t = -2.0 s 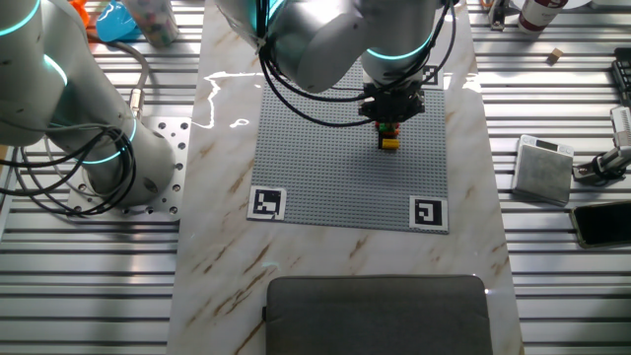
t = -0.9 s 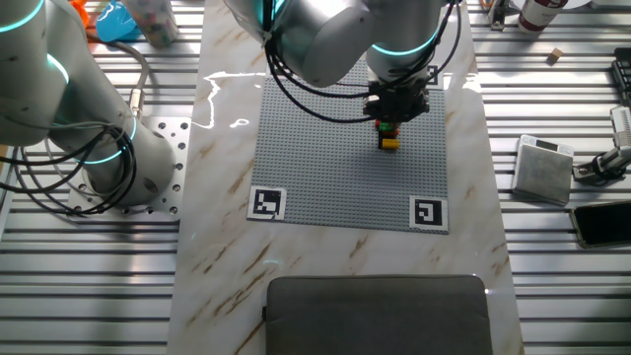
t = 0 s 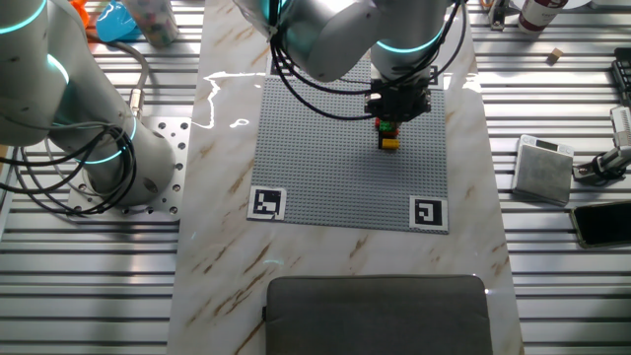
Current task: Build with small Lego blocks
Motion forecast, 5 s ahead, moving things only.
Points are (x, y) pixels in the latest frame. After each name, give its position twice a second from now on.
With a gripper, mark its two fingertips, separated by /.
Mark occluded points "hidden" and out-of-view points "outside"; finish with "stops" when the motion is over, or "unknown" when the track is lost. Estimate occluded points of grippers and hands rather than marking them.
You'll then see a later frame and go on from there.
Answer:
gripper: (394, 123)/(394, 123) (393, 123)/(393, 123) (393, 122)/(393, 122) (391, 121)/(391, 121) (388, 120)/(388, 120) (388, 122)/(388, 122) (389, 123)/(389, 123) (388, 120)/(388, 120) (389, 113)/(389, 113) (402, 111)/(402, 111) (431, 131)/(431, 131)

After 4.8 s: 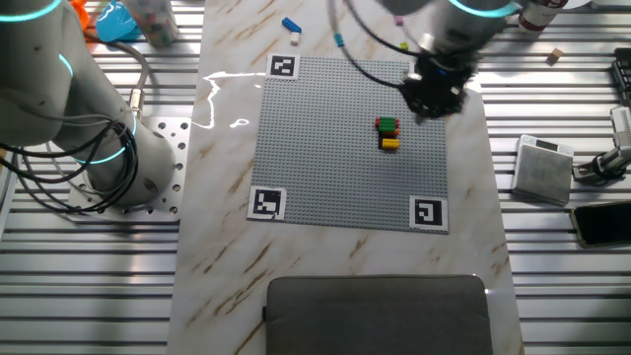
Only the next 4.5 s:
gripper: (421, 122)/(421, 122) (439, 147)/(439, 147) (437, 161)/(437, 161) (440, 173)/(440, 173) (437, 175)/(437, 175) (439, 174)/(439, 174) (449, 186)/(449, 186) (471, 203)/(471, 203) (469, 204)/(469, 204) (464, 205)/(464, 205)

